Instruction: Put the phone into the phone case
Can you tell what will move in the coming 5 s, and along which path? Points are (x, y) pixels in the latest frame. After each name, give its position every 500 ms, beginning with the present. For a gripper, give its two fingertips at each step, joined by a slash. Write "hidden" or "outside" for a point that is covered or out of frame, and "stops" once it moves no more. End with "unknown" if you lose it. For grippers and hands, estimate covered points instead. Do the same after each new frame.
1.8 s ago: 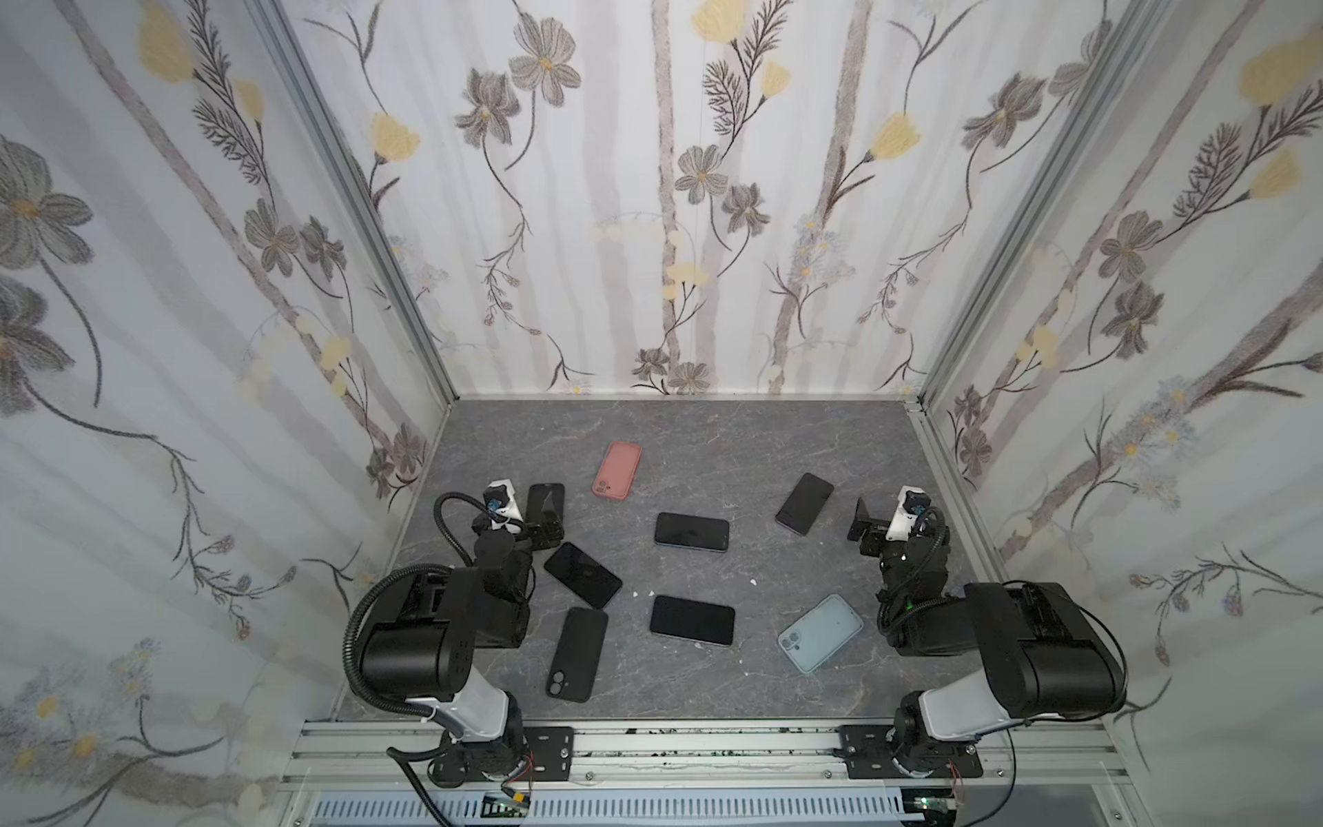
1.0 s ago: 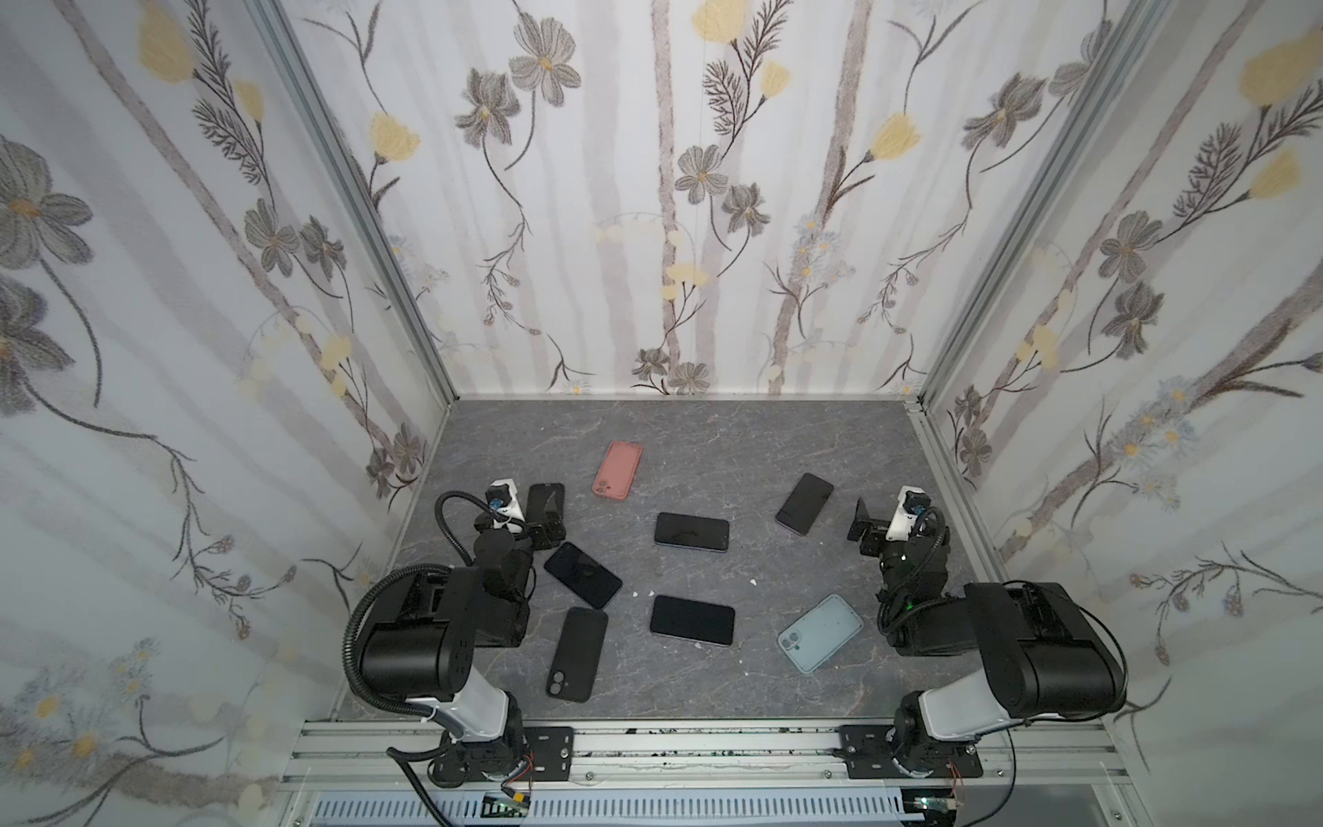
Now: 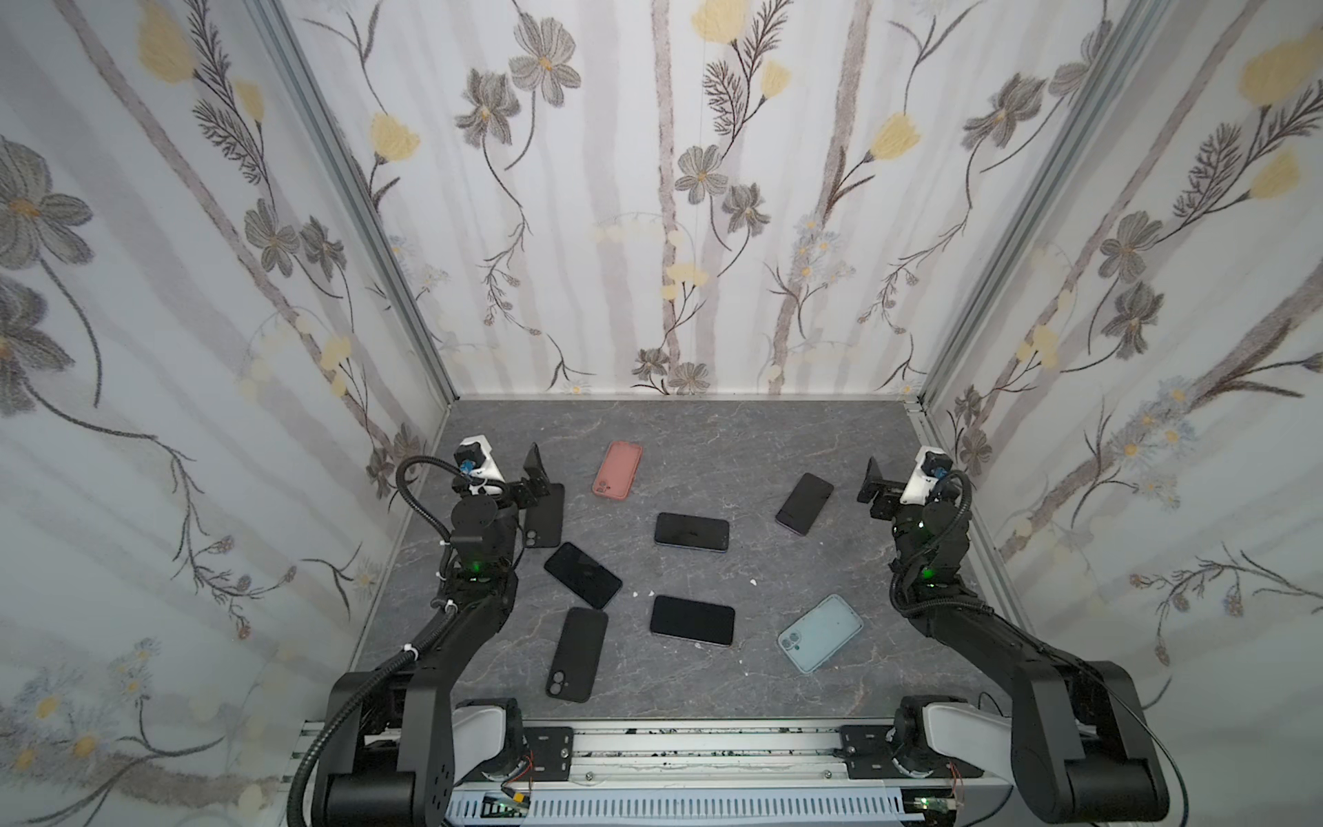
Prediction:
light blue phone case: (821, 635) (821, 635) (821, 635) (821, 635) (821, 635) (821, 635) (821, 635) (819, 633) (802, 620) (781, 603) (773, 594)
robot's left gripper: (482, 455)/(531, 445) (557, 426)/(602, 425) (596, 527)/(634, 522) (597, 544)/(635, 535) (593, 559)/(631, 548) (596, 566)/(634, 555) (598, 565)/(636, 554) (599, 562)/(637, 552) (595, 559)/(634, 550) (588, 558)/(629, 549) (576, 543)/(618, 534)
robot's right gripper: (870, 458)/(925, 466) (772, 468)/(814, 448) (715, 595)/(745, 557) (733, 610)/(774, 588) (748, 625)/(794, 612) (781, 643)/(821, 649) (766, 634)/(800, 642) (754, 628)/(782, 638) (739, 600)/(765, 612) (710, 572)/(736, 581) (704, 554)/(734, 552)

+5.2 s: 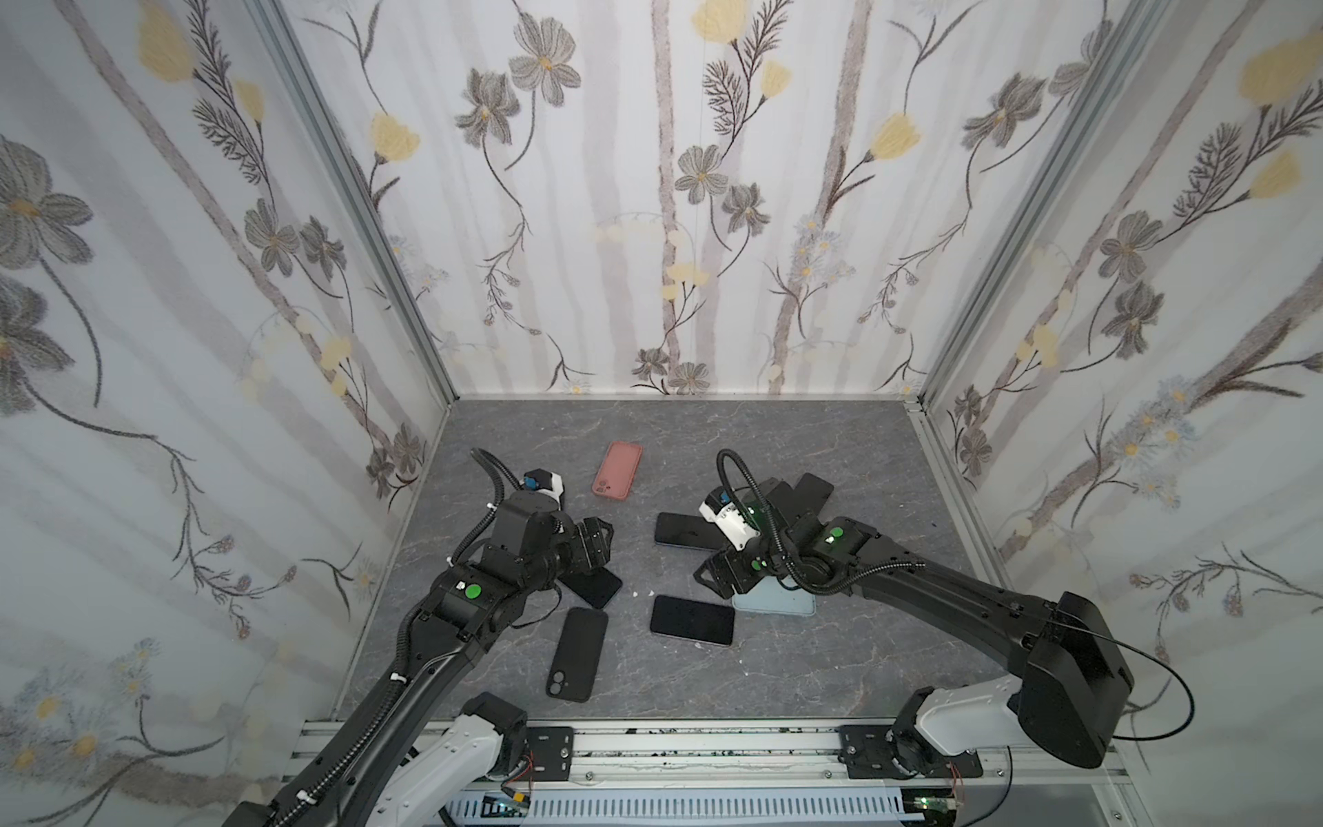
black smartphone: (692, 618) (692, 618) (692, 618) (691, 620) (691, 620) (694, 611) (696, 601) (700, 576) (704, 557) stops
robot's left gripper: (570, 540)/(612, 530) (552, 546)/(596, 537) (550, 549)/(594, 539) (547, 555)/(591, 544) (546, 555)/(591, 544) (549, 556)/(592, 544) (564, 557)/(605, 546) (611, 553)/(643, 545) (643, 540)/(667, 533) stops
robot's right gripper: (696, 578)/(725, 554) (701, 629)/(711, 585) (699, 645)/(705, 598) (695, 645)/(700, 599) (696, 646)/(700, 609) (695, 640)/(698, 607) (696, 619)/(702, 585) (692, 587)/(704, 555) (694, 572)/(708, 541) stops

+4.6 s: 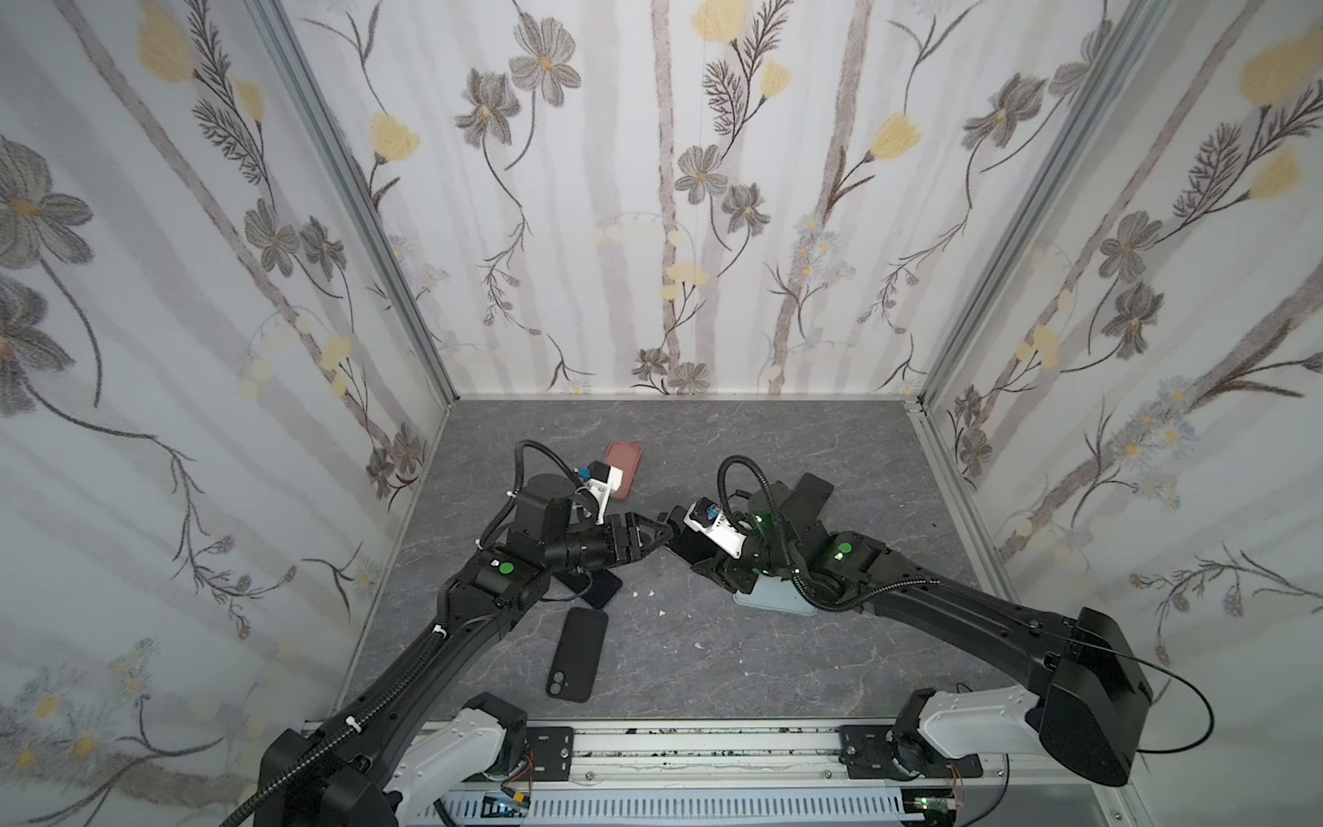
black smartphone: (707, 550) (706, 549) (705, 548) (703, 543) (699, 535) (697, 530) (697, 528) (695, 523) (692, 519) (680, 496) (681, 459)
robot's left gripper: (651, 538)/(671, 532) (656, 539)/(671, 534) (666, 538)/(670, 537) (668, 534)/(669, 534) (663, 524)/(664, 524) (663, 517)/(664, 517) (662, 513)/(663, 513) (660, 510)/(661, 509) (658, 508)/(660, 508) (651, 495)/(652, 494) (637, 446)/(638, 446)
robot's right gripper: (695, 565)/(710, 534) (693, 564)/(709, 532) (691, 565)/(706, 532) (688, 562)/(703, 530) (685, 552)/(701, 520) (686, 547)/(703, 514) (685, 545)/(704, 509) (687, 539)/(711, 502) (689, 537)/(714, 498) (697, 512)/(735, 474) (735, 442)/(758, 437)

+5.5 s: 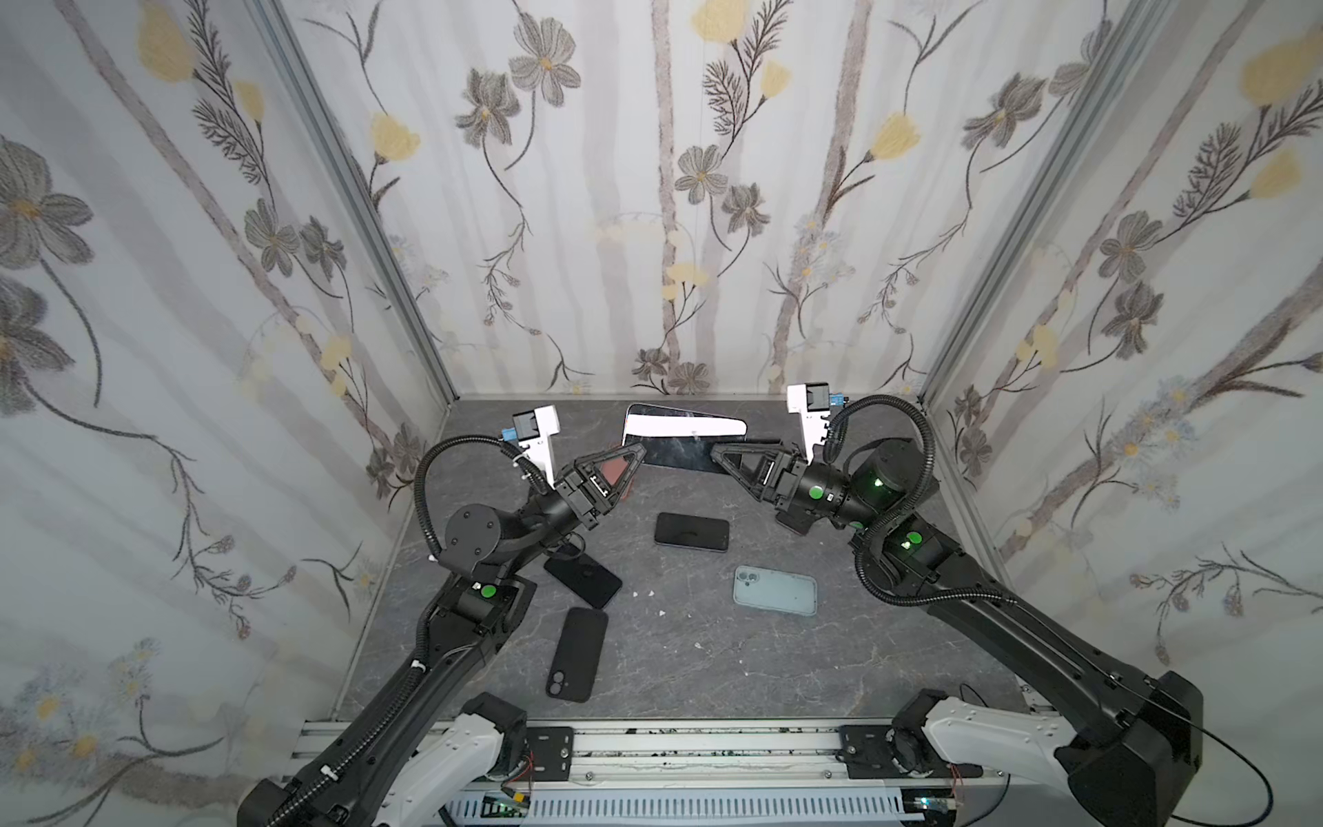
black smartphone: (684, 440) (687, 443) (690, 445) (697, 444) (719, 446) (760, 465) (799, 505) (821, 546) (825, 562) (804, 575) (786, 579)
robot's left gripper: (639, 443)/(639, 443) (640, 447)/(640, 447) (641, 446)/(641, 446) (646, 445)/(646, 445) (631, 432)/(639, 433) (620, 436)/(635, 433) (659, 468)/(681, 464) (696, 520)/(721, 520) (705, 545)/(732, 546) (704, 559)/(730, 560) (710, 567)/(731, 567)
robot's right gripper: (713, 451)/(716, 444) (714, 449)/(714, 448) (719, 449)/(719, 448) (723, 449)/(723, 448) (742, 455)/(742, 455) (784, 471)/(785, 472) (814, 510)/(815, 511) (830, 546)/(832, 547) (831, 560)/(834, 561) (808, 577)/(810, 578) (789, 576)/(791, 577)

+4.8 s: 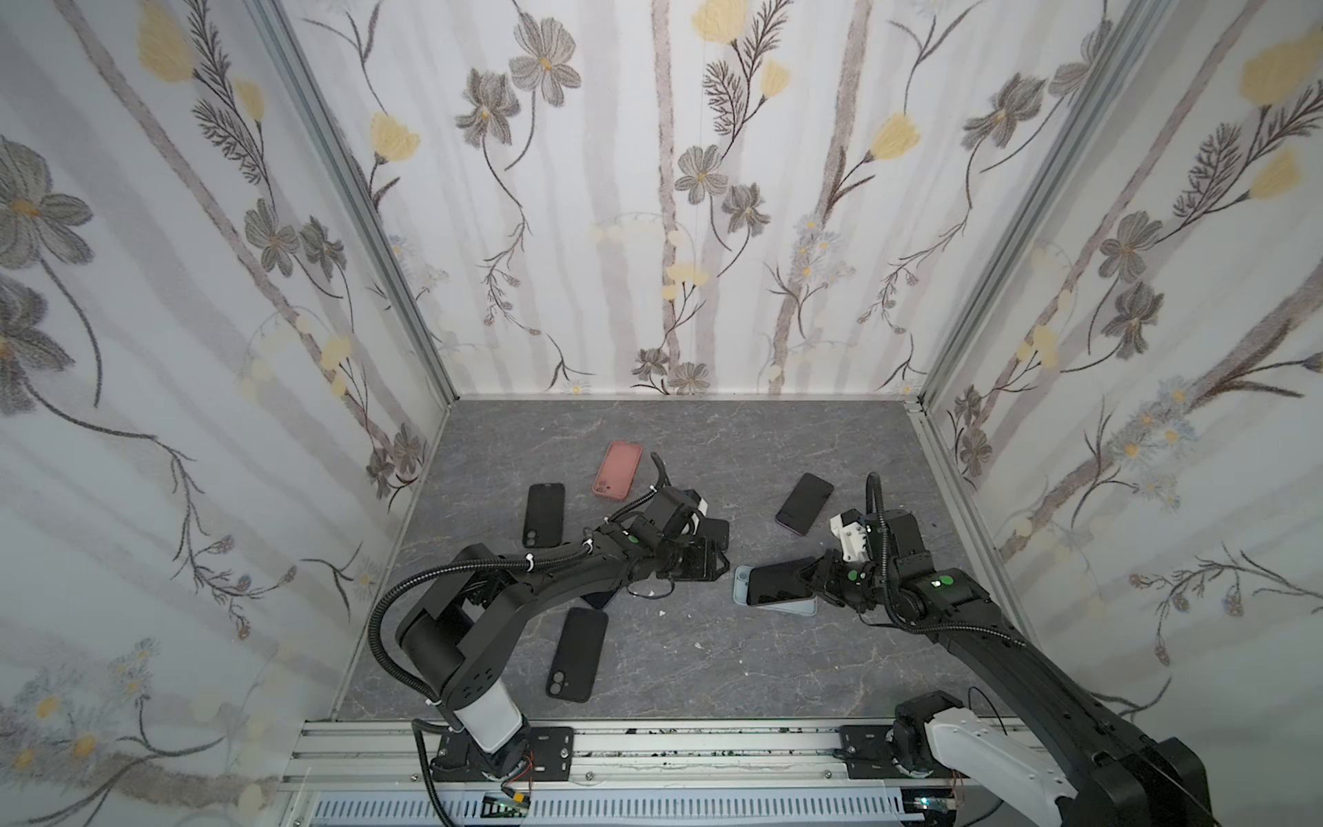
black smartphone: (790, 581) (781, 577) (777, 579) (770, 586) (764, 589) (759, 588) stops
robot's left gripper: (705, 567)/(728, 567) (716, 569)/(734, 569) (721, 578)/(738, 578) (717, 584)/(734, 583) (712, 588)/(729, 587) (713, 587)/(730, 586) (711, 587)/(728, 587) (710, 589)/(726, 589) (712, 591)/(723, 591) stops
robot's right gripper: (795, 577)/(797, 578) (786, 574)/(788, 575) (783, 577)/(784, 578) (779, 583)/(780, 584) (775, 588)/(777, 589) (770, 586)/(772, 587) (773, 591)/(778, 594) (776, 593)/(789, 602) (779, 593)/(794, 602) (785, 601)/(795, 606) (785, 602)/(793, 606)

